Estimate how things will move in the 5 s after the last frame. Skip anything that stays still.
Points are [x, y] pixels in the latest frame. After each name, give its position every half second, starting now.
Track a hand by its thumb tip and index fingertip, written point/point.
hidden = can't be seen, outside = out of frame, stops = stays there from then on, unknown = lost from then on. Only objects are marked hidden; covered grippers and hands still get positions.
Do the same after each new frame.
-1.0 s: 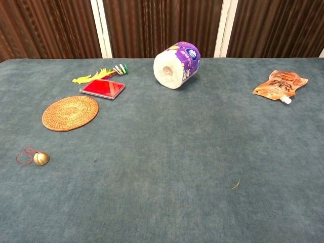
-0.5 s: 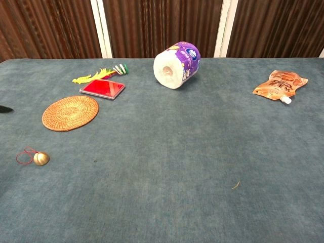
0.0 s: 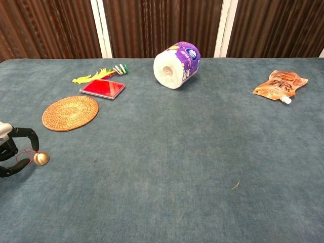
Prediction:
small brass bell with red cord: [41, 158] [42, 158] [42, 158] [42, 158] [40, 158] [36, 153] [34, 138] [30, 131] [38, 145] [40, 155] [40, 156]
left robot hand: [29, 160]/[36, 150] [37, 157]/[41, 150] [38, 155]/[38, 151] [38, 155]/[39, 151] [37, 153]/[37, 149] [34, 147]/[36, 144] [31, 133]/[32, 130] [26, 126]/[27, 124] [35, 140]/[36, 137] [38, 151]/[42, 144] [36, 153]/[50, 131]

